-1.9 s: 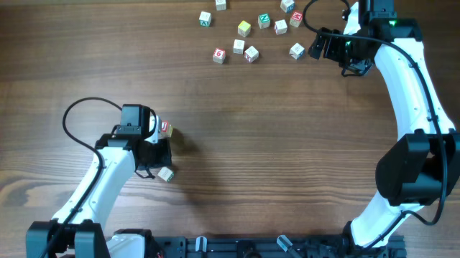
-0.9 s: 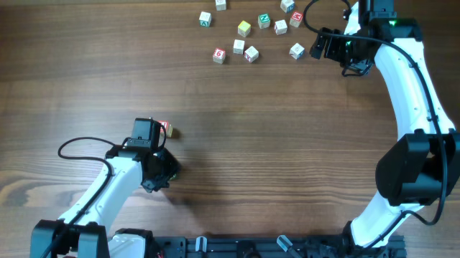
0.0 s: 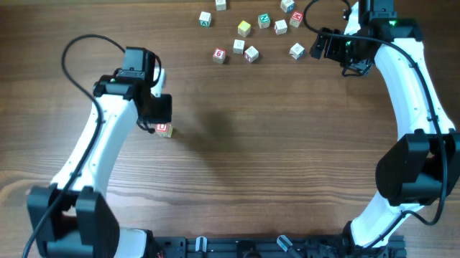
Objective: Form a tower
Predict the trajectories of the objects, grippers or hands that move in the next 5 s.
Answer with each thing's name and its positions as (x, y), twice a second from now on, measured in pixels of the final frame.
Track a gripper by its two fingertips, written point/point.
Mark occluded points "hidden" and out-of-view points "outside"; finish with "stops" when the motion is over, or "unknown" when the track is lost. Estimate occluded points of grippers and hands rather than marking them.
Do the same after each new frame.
left gripper: (151, 117)/(166, 117) (148, 122)/(163, 124) (147, 123)/(162, 125) (147, 122)/(163, 124) (149, 120)/(164, 122) (150, 119)/(165, 121) (150, 120)/(166, 123) (150, 120)/(166, 123) (150, 120)/(166, 123) (149, 120)/(167, 123) (141, 120)/(171, 123)

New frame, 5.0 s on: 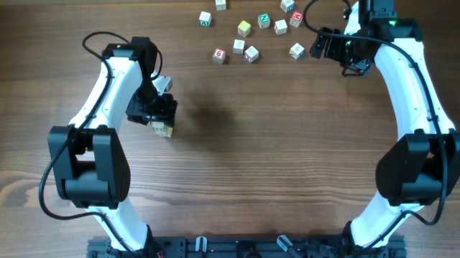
left gripper: (141, 120)/(171, 123) (127, 114)/(173, 118) (128, 118)/(173, 121) (133, 125)/(177, 129) (138, 126)/(176, 129) (145, 125)/(171, 128) (150, 125)/(167, 128) (147, 125)/(169, 128) (134, 127)/(178, 132) (130, 121)/(175, 116) (122, 128)/(163, 96)

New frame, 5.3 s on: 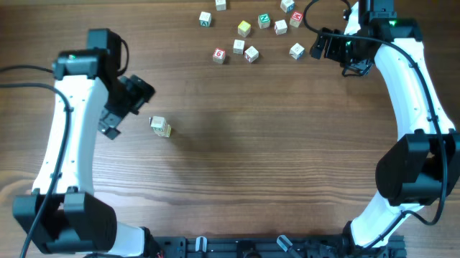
left gripper: (114, 135)/(151, 94) (137, 137)/(155, 92) (148, 142)/(167, 101) (151, 144)/(169, 105) (155, 145)/(170, 110) (157, 135)/(165, 118) stops

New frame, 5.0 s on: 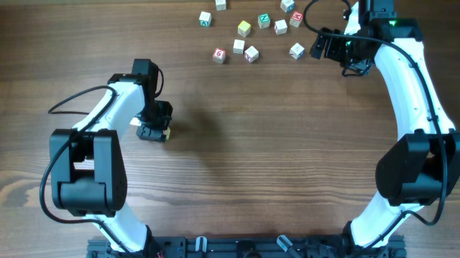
left gripper: (159, 135)/(165, 119) (157, 146)/(169, 106) (143, 146)/(173, 109) (135, 125)/(153, 105) (132, 117)/(144, 109) (134, 120)/(146, 115) (136, 120)/(148, 115) (137, 121)/(149, 116) stops

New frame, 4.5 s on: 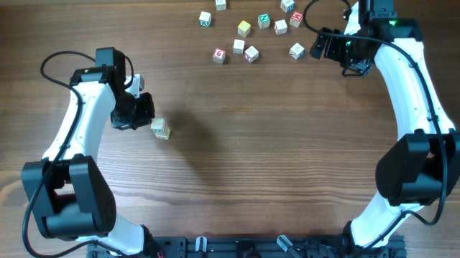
left gripper: (138, 123)/(150, 119) (138, 122)/(151, 118) (139, 121)/(151, 117) (123, 122)/(136, 114) (101, 124)/(113, 114) (104, 122)/(118, 116) (115, 146)/(141, 144) (124, 199)/(158, 171) stops
right gripper: (313, 54)/(356, 71) (313, 54)/(356, 71) (313, 54)/(356, 71) (317, 61)/(349, 73) (272, 80)/(296, 85) (302, 96)/(325, 102) (441, 122)/(459, 134) (445, 158)/(453, 162) (378, 136)/(416, 132) (342, 129)/(388, 125) (334, 130)/(376, 129)

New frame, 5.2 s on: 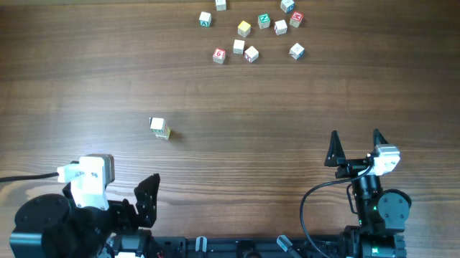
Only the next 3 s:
left gripper: (125, 200)/(158, 174) (114, 132)/(161, 139) (124, 133)/(167, 138) stops

